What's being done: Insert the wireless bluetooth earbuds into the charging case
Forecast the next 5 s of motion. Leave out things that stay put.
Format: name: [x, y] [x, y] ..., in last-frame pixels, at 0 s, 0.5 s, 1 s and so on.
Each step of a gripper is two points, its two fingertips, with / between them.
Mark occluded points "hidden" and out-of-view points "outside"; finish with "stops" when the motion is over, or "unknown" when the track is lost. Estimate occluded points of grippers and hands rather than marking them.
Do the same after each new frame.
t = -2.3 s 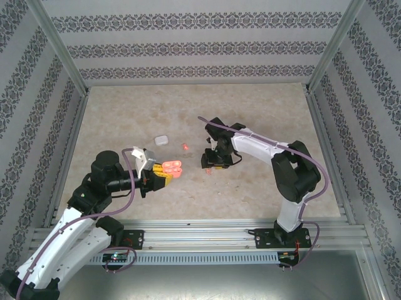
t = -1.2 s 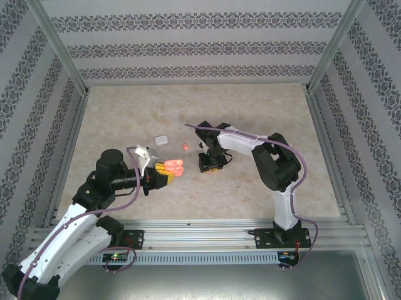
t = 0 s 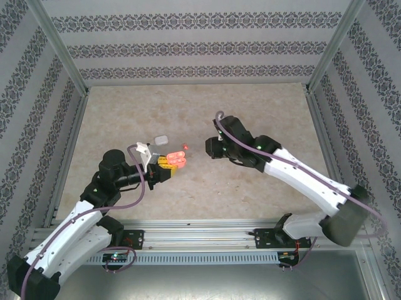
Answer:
pink charging case: [176, 160] [175, 152] [174, 145] stops
robot's left gripper: [175, 163]/[176, 166] [176, 153]/[178, 156] [174, 148]/[176, 151] stops
robot's right gripper: [209, 146]/[213, 145] [195, 139]/[199, 138] [176, 141]/[180, 140] [172, 142]/[176, 141] [171, 142]/[174, 141] [170, 145]/[174, 144] [171, 147]/[175, 146] stops

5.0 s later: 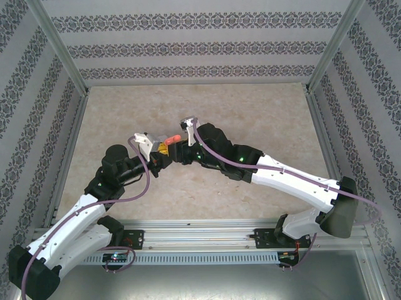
pink charging case: [174, 143] [170, 148] [166, 152] [164, 158] [165, 162] [166, 165] [167, 165] [168, 164] [171, 162] [174, 161] [177, 158]
pink earbud: hidden hidden hidden [161, 161] [161, 165] [163, 167] [164, 167] [166, 166] [168, 164] [171, 162] [173, 159]
robot's left gripper: [173, 147]/[175, 150] [174, 149]/[176, 152] [168, 153]/[170, 156] [163, 162]/[165, 165] [163, 166]/[166, 169] [164, 168]/[167, 171] [166, 167]/[168, 170] [166, 167]/[169, 170] [166, 166]/[169, 169] [171, 166]/[173, 169] [176, 161]/[178, 164]
robot's right gripper: [168, 148]/[175, 146] [178, 144]/[186, 142] [202, 130]/[211, 131] [186, 140]/[194, 141] [179, 145]/[187, 145] [179, 144]/[187, 143] [181, 145]/[189, 144] [183, 145]/[188, 145] [186, 146]/[190, 146] [196, 133]/[200, 132] [195, 134]/[199, 132]

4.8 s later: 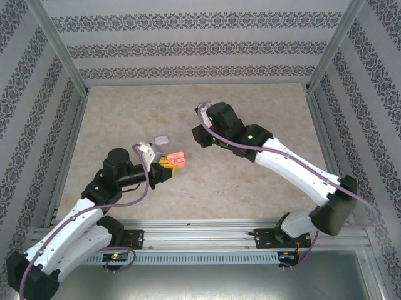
pink charging case: [176, 160] [178, 156] [178, 155] [179, 154] [179, 154] [180, 153] [181, 153] [182, 151] stops
pink earbud: [172, 161] [174, 158] [174, 156] [174, 156] [175, 155] [176, 154] [177, 153] [177, 151] stops
robot's left gripper: [175, 163]/[177, 166] [177, 158]/[179, 162] [177, 158]/[179, 161] [178, 158]/[180, 161] [179, 157]/[181, 160] [180, 156]/[182, 159] [181, 156]/[182, 159] [181, 154]/[183, 157] stops
robot's right gripper: [195, 131]/[199, 129] [192, 140]/[196, 137] [186, 147]/[190, 143] [184, 150]/[187, 146] [184, 152]/[187, 147] [185, 154]/[188, 149] [185, 158]/[189, 151] [187, 159]/[193, 149] [194, 142]/[201, 135] [189, 148]/[194, 144] [188, 151]/[192, 147]

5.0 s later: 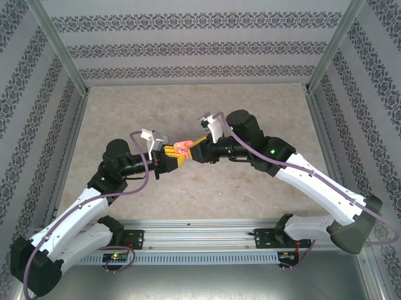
pink charging case: [184, 150] [184, 150] [184, 150] [186, 149] [188, 148] [189, 148] [189, 148] [190, 148] [188, 150] [176, 165] [175, 179]
robot's left gripper: [183, 153]/[185, 156] [184, 153]/[185, 156] [184, 153]/[185, 156] [184, 153]/[185, 156] [187, 152]/[188, 155] [188, 150]/[189, 153] [188, 148]/[189, 152] [189, 148]/[190, 151] [187, 146]/[188, 148] [172, 173]/[175, 173] [174, 181]/[176, 181]
robot's right gripper: [188, 151]/[192, 147] [190, 149]/[195, 146] [192, 148]/[195, 146] [200, 139]/[206, 136] [195, 140]/[197, 140] [193, 138]/[194, 139] [194, 138]/[196, 138] [196, 141]/[199, 138] [200, 143]/[206, 141] [213, 151]/[223, 152] [227, 155]/[239, 159]

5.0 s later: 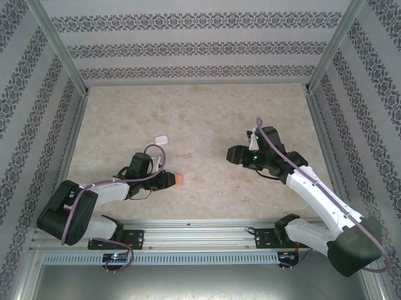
pink charging case: [175, 180] [170, 177] [169, 173] [172, 181] [173, 180] [172, 180] [172, 182] [173, 185] stops
robot's left gripper: [174, 181]/[176, 180] [161, 176]/[171, 175] [160, 174]/[171, 173] [160, 182]/[175, 180] [163, 183]/[175, 180] [163, 183]/[174, 179] [163, 183]/[174, 178] [167, 180]/[177, 176] [158, 169]/[171, 166] [134, 145]/[156, 147] [119, 148]/[141, 149]
robot's right gripper: [228, 155]/[240, 159] [251, 145]/[265, 152] [260, 144]/[272, 151] [226, 159]/[235, 161] [187, 177]/[192, 177] [174, 177]/[178, 178] [174, 177]/[178, 177] [178, 181]/[181, 182] [185, 168]/[191, 168] [236, 137]/[257, 139] [274, 144]/[296, 151]

